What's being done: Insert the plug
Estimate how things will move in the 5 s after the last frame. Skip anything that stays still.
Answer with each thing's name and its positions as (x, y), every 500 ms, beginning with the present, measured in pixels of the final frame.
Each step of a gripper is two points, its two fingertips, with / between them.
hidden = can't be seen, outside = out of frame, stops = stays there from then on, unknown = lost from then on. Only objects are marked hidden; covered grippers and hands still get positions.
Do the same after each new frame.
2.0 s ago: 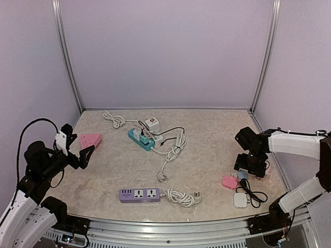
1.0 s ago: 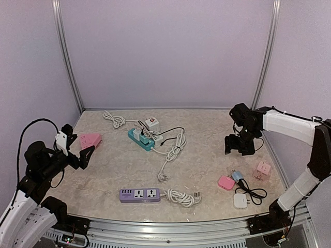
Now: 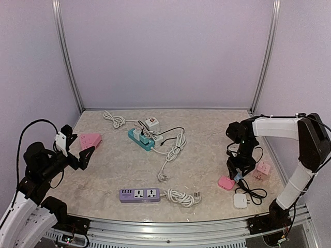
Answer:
blue charger with black cable: (237, 176) (235, 176) (230, 148) (172, 118) (123, 121) (121, 120) (119, 120) (120, 120) (122, 121) (124, 121) (125, 121)
robot's left gripper: (76, 136)/(94, 147) (76, 136)/(94, 147) (77, 136)/(94, 148) (103, 131)/(111, 153) (124, 127)/(128, 150) (118, 124)/(122, 143) (117, 122)/(118, 134) (118, 125)/(118, 131) (117, 121)/(119, 133) (117, 113)/(115, 129) (120, 117)/(119, 133)
robot's right gripper: (231, 178)/(242, 175) (230, 178)/(235, 178) (225, 148)/(229, 147) (160, 116)/(164, 112) (114, 124)/(117, 119) (111, 119)/(114, 113) (110, 124)/(112, 118) (110, 124)/(112, 117) (111, 126)/(113, 119) (114, 126)/(116, 119) (115, 124)/(117, 118)

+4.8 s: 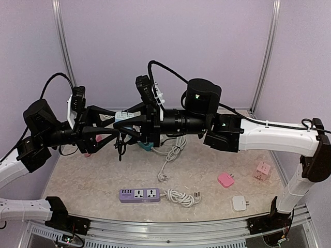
blue charger with black cable: (124, 121) (125, 120) (126, 120) (124, 127) (122, 135) (119, 141) (120, 149) (122, 150) (127, 151) (133, 150) (130, 139)
robot's left gripper: (119, 115)/(118, 131) (122, 121)/(121, 135) (120, 124)/(120, 127) (118, 124)/(119, 128) (111, 137)/(112, 143) (111, 139)/(111, 142) (114, 146)/(115, 148) (115, 147)/(116, 149) (115, 147)/(116, 149) (111, 143)/(112, 155) (112, 140)/(118, 165)
robot's right gripper: (114, 126)/(116, 119) (115, 124)/(117, 118) (116, 125)/(117, 118) (121, 134)/(129, 109) (144, 121)/(159, 99) (140, 131)/(154, 124) (122, 151)/(130, 144) (120, 152)/(125, 150) (121, 151)/(123, 151) (132, 152)/(135, 151) (135, 132)/(138, 127)

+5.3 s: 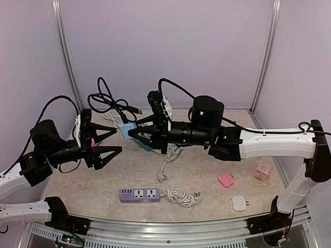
blue charger with black cable: (128, 130) (124, 135) (124, 136) (124, 141) (125, 145) (126, 149) (134, 161) (147, 181) (151, 189) stops
robot's left gripper: (115, 130)/(121, 148) (121, 130)/(122, 142) (121, 134)/(122, 140) (122, 137)/(123, 144) (123, 144)/(124, 150) (124, 146)/(125, 153) (116, 138)/(123, 159) (99, 153)/(112, 157) (96, 152)/(110, 154) stops
robot's right gripper: (129, 133)/(131, 127) (125, 138)/(127, 132) (124, 145)/(127, 130) (125, 146)/(127, 132) (126, 149)/(127, 138) (125, 151)/(125, 145) (135, 164)/(136, 158) (148, 186)/(149, 181) (150, 191)/(151, 186) (151, 193)/(151, 188) (149, 194)/(149, 189)

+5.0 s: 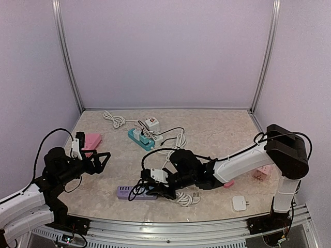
pink cube socket adapter: (262, 171) (262, 171) (262, 171) (262, 171) (247, 153) (232, 136) (209, 121) (145, 120) (129, 118) (126, 120) (125, 122)
robot's left gripper: (95, 151)/(109, 153) (94, 149)/(108, 152) (92, 146)/(105, 149) (90, 143)/(103, 147) (90, 143)/(102, 147) (90, 143)/(102, 146) (95, 140)/(105, 149) (117, 117)/(118, 143) (129, 123)/(128, 150) (127, 120)/(127, 139) (127, 120)/(127, 141)
robot's right gripper: (149, 194)/(149, 188) (152, 196)/(155, 174) (195, 133)/(215, 127) (256, 154)/(275, 161) (255, 165)/(269, 172) (253, 157)/(264, 161) (207, 115)/(214, 110) (144, 124)/(144, 107) (132, 125)/(131, 106) (129, 128)/(128, 110) (129, 130)/(128, 111)

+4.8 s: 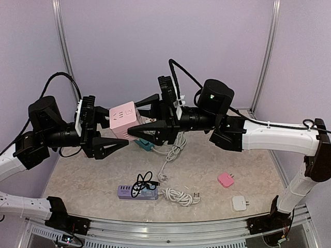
pink cube socket adapter: (125, 121) (125, 122) (124, 125) (123, 126) (121, 123) (119, 122) (119, 129) (120, 132) (124, 128) (124, 125) (125, 132)
robot's left gripper: (127, 119)/(127, 142) (127, 120)/(127, 141) (116, 119)/(125, 134) (117, 124)/(126, 140) (116, 122)/(125, 137) (112, 121)/(122, 136) (117, 127)/(125, 143) (116, 129)/(125, 146) (113, 124)/(125, 154) (116, 119)/(124, 137) (116, 123)/(125, 143)
robot's right gripper: (129, 130)/(128, 111) (129, 130)/(128, 111) (127, 121)/(147, 108) (112, 126)/(134, 115) (113, 127)/(131, 118) (111, 127)/(134, 116) (110, 137)/(125, 127) (112, 137)/(127, 128) (119, 131)/(130, 124) (112, 125)/(121, 120) (111, 134)/(125, 123)

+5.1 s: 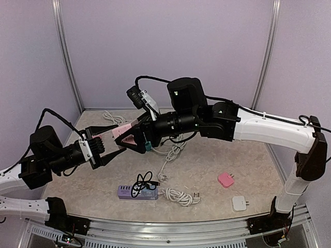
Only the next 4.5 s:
blue charger with black cable: (150, 190) (150, 190) (150, 190) (150, 190) (150, 191) (153, 192) (159, 191) stops
pink cube socket adapter: (125, 135) (127, 137) (126, 145) (130, 170) (133, 181) (138, 187) (144, 181) (140, 175) (131, 174) (129, 175)
purple power strip: (138, 192) (138, 192) (138, 192) (138, 192) (138, 194) (140, 197) (146, 199) stops
robot's left gripper: (117, 127)/(125, 147) (118, 129)/(125, 150) (100, 126)/(114, 154) (73, 130)/(91, 143) (76, 138)/(93, 146) (84, 143)/(99, 149) (93, 144)/(102, 155) (111, 160)/(116, 180) (119, 162)/(123, 189) (116, 159)/(121, 185)
robot's right gripper: (116, 142)/(129, 127) (126, 138)/(133, 131) (122, 141)/(132, 132) (125, 174)/(130, 161) (132, 189)/(135, 176) (137, 195)/(140, 182) (145, 194)/(145, 180) (140, 181)/(138, 165) (130, 184)/(127, 167) (132, 183)/(129, 166)

